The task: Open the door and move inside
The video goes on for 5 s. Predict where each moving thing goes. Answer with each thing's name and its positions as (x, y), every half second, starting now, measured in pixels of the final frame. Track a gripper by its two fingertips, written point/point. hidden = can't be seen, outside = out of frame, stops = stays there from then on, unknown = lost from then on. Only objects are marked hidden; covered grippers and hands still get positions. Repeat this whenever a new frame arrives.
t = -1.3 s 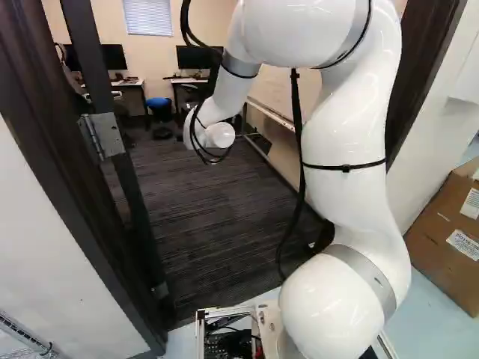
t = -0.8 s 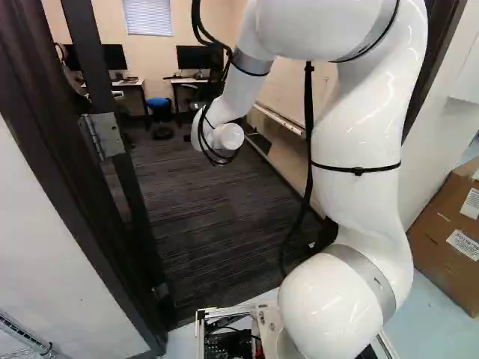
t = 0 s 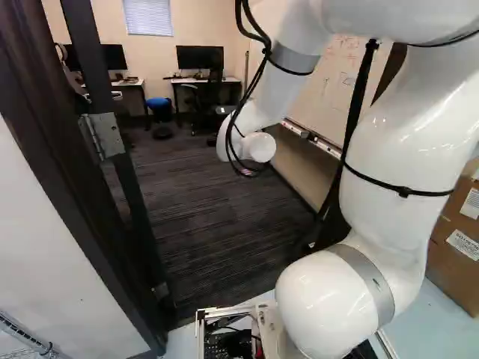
robot's right gripper: (210, 139)/(239, 136) (228, 146)/(258, 144) (239, 154)/(270, 153) (245, 160)/(277, 158) stops

